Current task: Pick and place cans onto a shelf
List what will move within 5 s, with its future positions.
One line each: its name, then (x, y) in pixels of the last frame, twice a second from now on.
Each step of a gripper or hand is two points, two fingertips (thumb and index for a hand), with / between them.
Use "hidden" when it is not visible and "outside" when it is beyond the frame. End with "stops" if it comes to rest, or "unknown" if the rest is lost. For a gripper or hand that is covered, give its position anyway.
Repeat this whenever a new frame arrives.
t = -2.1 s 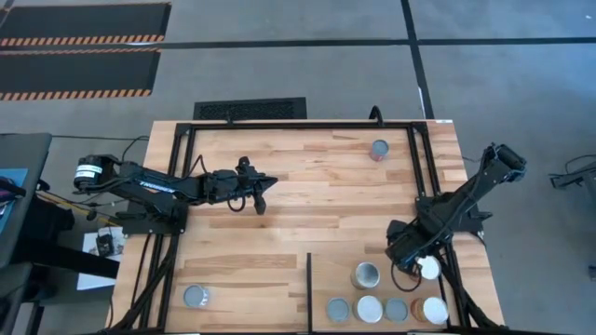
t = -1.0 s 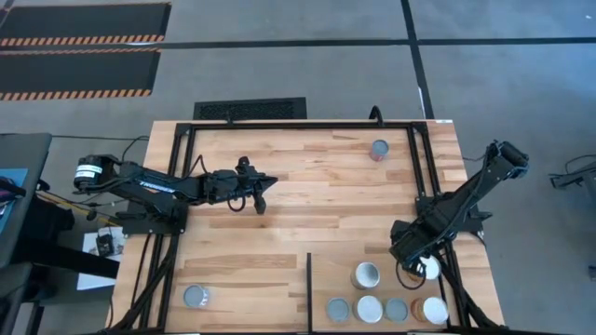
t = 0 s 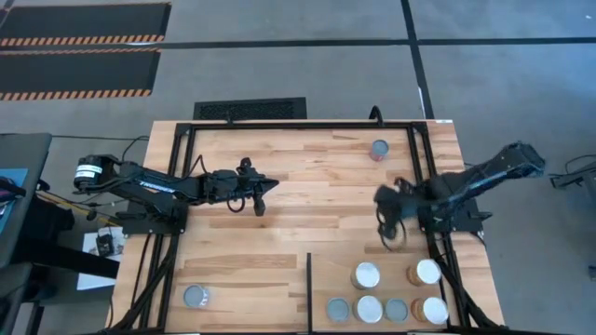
small can with grey lid: (379, 150) hidden hidden hidden (388, 226) hidden hidden hidden hidden hidden hidden
robot's right gripper: (376, 213)/(377, 213) (372, 163)/(376, 161) (372, 153)/(382, 148) (373, 154)/(376, 152) (375, 182)/(376, 181) (391, 247)/(392, 246) (395, 267)/(396, 266) (391, 269)/(392, 268) (387, 275)/(389, 274) (387, 277)/(392, 272) (374, 239)/(374, 238)

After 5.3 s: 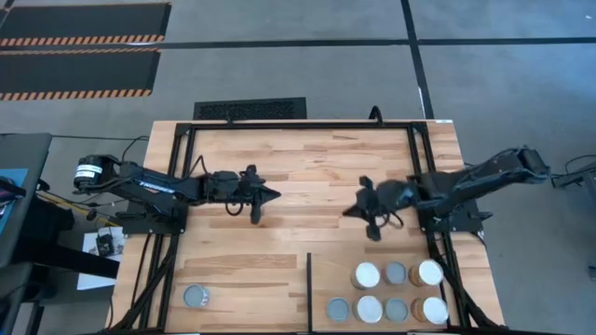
small can with grey lid: (197, 296) (197, 296) (197, 296) (197, 296) (206, 290) (238, 253) (277, 207) (296, 212) (305, 222) stops
robot's left gripper: (281, 193)/(281, 193) (267, 222)/(267, 222) (224, 262)/(224, 266) (204, 282)/(201, 290) (203, 287)/(202, 288) (234, 243)/(234, 244) (267, 191)/(267, 191) (294, 202)/(294, 202) (300, 213)/(300, 214) (302, 209)/(303, 212) (291, 209)/(291, 210)
robot's right gripper: (344, 217)/(344, 217) (327, 202)/(327, 201) (322, 202)/(322, 202) (322, 202)/(322, 201) (322, 202)/(322, 201) (322, 202)/(322, 201) (322, 202)/(322, 201) (322, 202)/(322, 201) (323, 204)/(323, 203) (324, 207)/(324, 206) (323, 216)/(322, 214)

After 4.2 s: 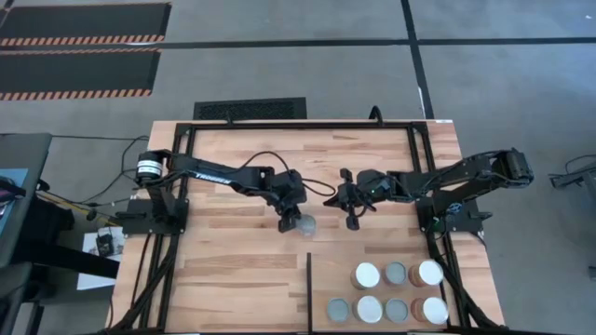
robot's left gripper: (301, 214)/(301, 217) (302, 208)/(302, 209) (282, 205)/(282, 206) (271, 200)/(271, 201) (265, 199)/(265, 200) stops
robot's right gripper: (324, 204)/(324, 204) (323, 207)/(323, 207) (319, 225)/(319, 219) (312, 236)/(310, 224) (317, 232)/(316, 230) (335, 243)/(335, 242) (332, 273)/(332, 272) (332, 280)/(332, 279) (332, 285)/(333, 281) (332, 286)/(331, 280) (324, 243)/(324, 242)

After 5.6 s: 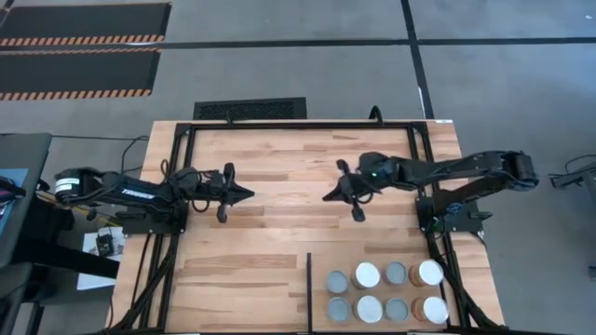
human hand: outside outside outside outside outside outside outside outside outside (1, 328)/(9, 323) (2, 315)/(12, 316)
robot's left gripper: (255, 194)/(255, 194) (253, 191)/(253, 191) (249, 197)/(249, 197) (240, 194)/(240, 194) (233, 190)/(233, 190) stops
robot's right gripper: (323, 201)/(323, 201) (339, 196)/(339, 196) (360, 197)/(360, 197) (370, 197)/(370, 197) stops

